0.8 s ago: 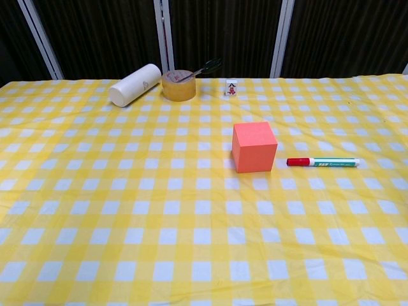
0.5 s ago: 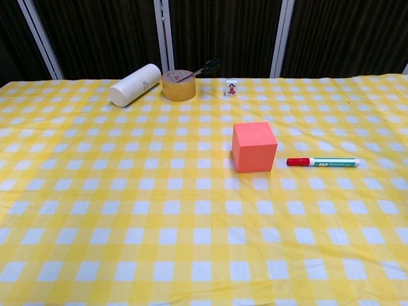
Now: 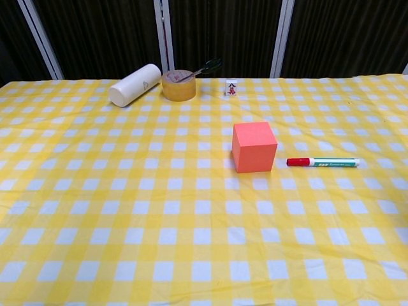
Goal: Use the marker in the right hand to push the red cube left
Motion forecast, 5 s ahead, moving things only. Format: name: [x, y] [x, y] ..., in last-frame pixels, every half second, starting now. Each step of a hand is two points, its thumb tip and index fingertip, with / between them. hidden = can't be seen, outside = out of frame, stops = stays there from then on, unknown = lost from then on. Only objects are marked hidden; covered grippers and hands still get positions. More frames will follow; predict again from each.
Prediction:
red cube: [254, 147] [254, 147] [254, 147] [254, 147] [254, 147] [254, 147] [254, 147] [254, 147] [254, 147] [254, 147] [229, 148]
marker with red cap: [323, 163] [323, 163] [323, 163] [323, 163] [323, 163] [323, 162] [323, 161] [327, 137] [331, 140] [315, 144] [286, 149]
right robot hand: outside outside [330, 149]/[323, 130] [335, 158]/[331, 144] [337, 164]/[333, 150] [336, 168]/[336, 156] [335, 171]/[339, 161] [340, 146]/[343, 136] [344, 147]/[346, 136] [328, 150]/[330, 140] [300, 154]/[300, 145]

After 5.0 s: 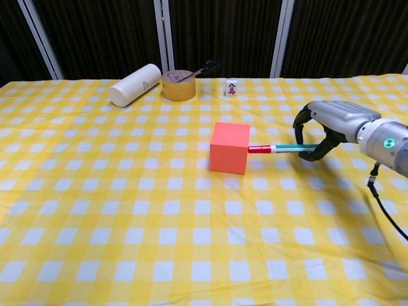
red cube: [229, 148] [223, 147] [217, 147] [192, 146] [177, 146] [177, 146] [175, 145] [159, 139] [152, 140] stops
marker with red cap: [286, 149] [291, 150] [279, 150] [246, 151] [238, 153] [235, 154] [226, 157] [198, 151] [190, 157] [228, 139] [300, 134]
right robot hand: [300, 154]/[300, 145] [305, 156]/[307, 146] [293, 157]/[295, 147] [260, 157]/[262, 147] [252, 160]/[255, 150] [250, 163]/[254, 154] [240, 167]/[244, 157] [212, 161]/[216, 151] [204, 166]/[208, 156] [244, 147]/[247, 137] [315, 141]/[317, 130]

